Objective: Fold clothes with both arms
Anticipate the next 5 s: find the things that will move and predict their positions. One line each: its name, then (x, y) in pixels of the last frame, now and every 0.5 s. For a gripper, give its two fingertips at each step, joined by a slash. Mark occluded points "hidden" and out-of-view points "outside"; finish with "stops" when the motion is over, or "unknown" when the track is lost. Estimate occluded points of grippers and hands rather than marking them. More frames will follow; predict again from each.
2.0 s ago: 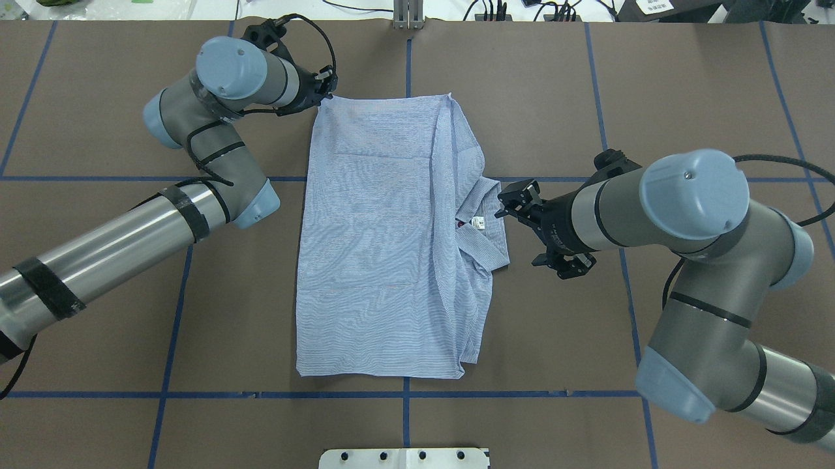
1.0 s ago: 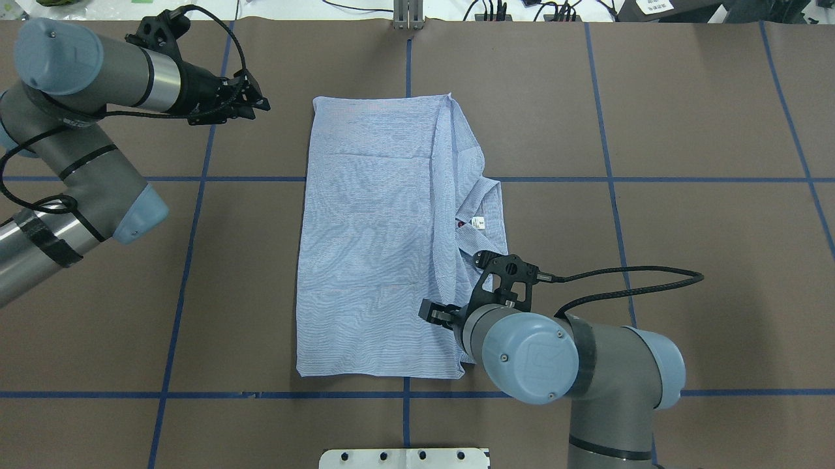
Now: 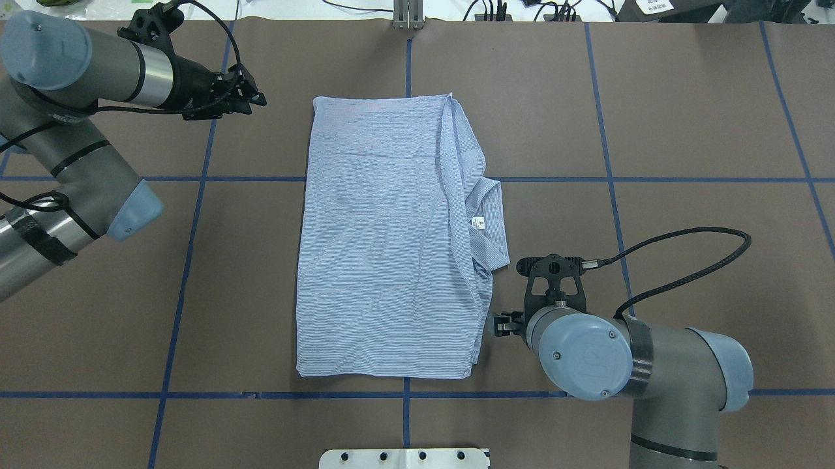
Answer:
robot's left gripper: (251, 109)/(265, 101) (243, 106)/(256, 98) (194, 100)/(207, 92) (185, 96)/(198, 88) (181, 92)/(195, 84) stops
robot's right gripper: (505, 317)/(558, 316) (467, 276)/(518, 278) (448, 267)/(496, 266) (482, 256)/(530, 253) (509, 259)/(559, 257) (484, 267)/(531, 288) (461, 304)/(497, 342) (457, 330)/(486, 372) (451, 334)/(478, 374) (452, 338)/(475, 370) (449, 339)/(470, 368)

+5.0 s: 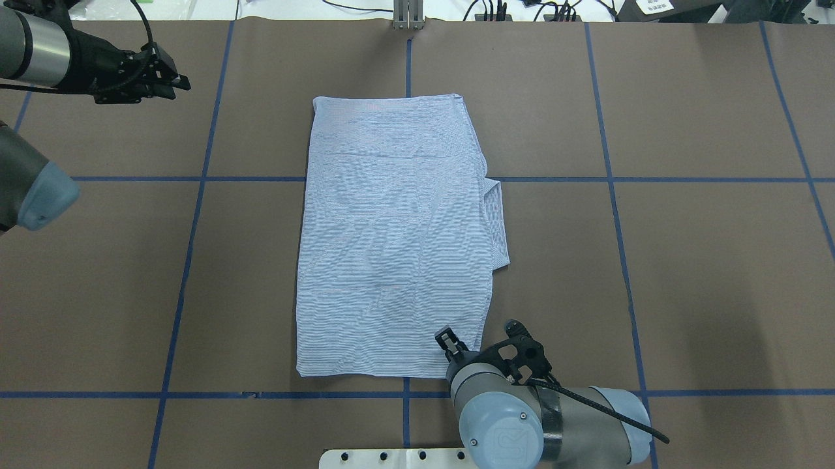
robot's left gripper: (175, 93)/(189, 85) (175, 93)/(189, 84) (173, 94)/(187, 86) (173, 96)/(187, 87) (231, 158)/(244, 145) (285, 287)/(299, 271) (301, 351)/(317, 335) (305, 380)/(322, 363) (306, 382)/(321, 368) (315, 367)/(316, 367) (322, 366)/(322, 366)
robot's right gripper: (450, 338)/(471, 369) (455, 349)/(463, 362) (457, 355)/(458, 357) (458, 354)/(459, 355) (463, 351)/(464, 352) (466, 351)/(467, 353) (465, 352)/(466, 353) (464, 352)/(465, 353) (463, 352)/(464, 353) (465, 351)/(466, 352) (477, 350)/(478, 352)

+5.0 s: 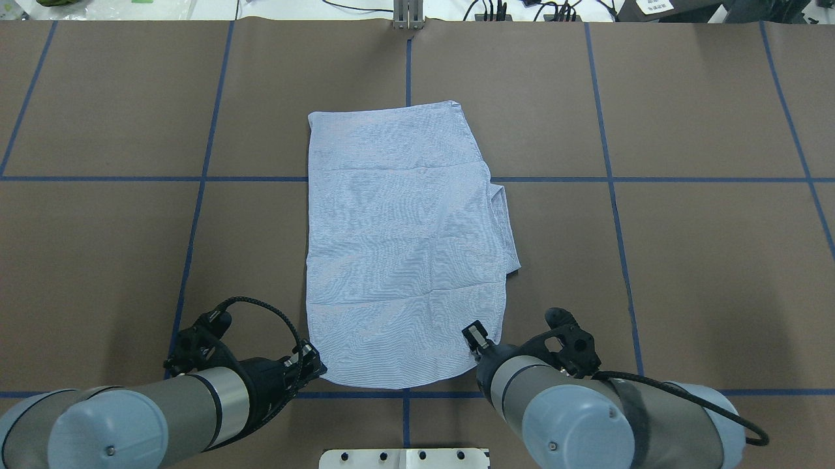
light blue striped shirt: (402, 248) (406, 265) (410, 275) (410, 264) (411, 252) (411, 241) (412, 230) (412, 221) stops
robot's left gripper: (322, 366)/(322, 366) (321, 370)/(322, 370) (323, 324)/(323, 323) (329, 245)/(329, 244) (326, 198)/(326, 198) (331, 176)/(331, 175) (323, 151)/(324, 150) (288, 139)/(319, 113) (207, 119)/(249, 104) (4, 79)/(54, 89) outside
robot's right gripper: (475, 350)/(476, 351) (488, 366)/(489, 368) (495, 309)/(496, 311) (484, 237)/(485, 239) (475, 208)/(476, 209) (469, 189)/(470, 191) (465, 157)/(470, 163) (474, 112)/(503, 142) (549, 104)/(588, 128) (681, 101)/(733, 108) outside

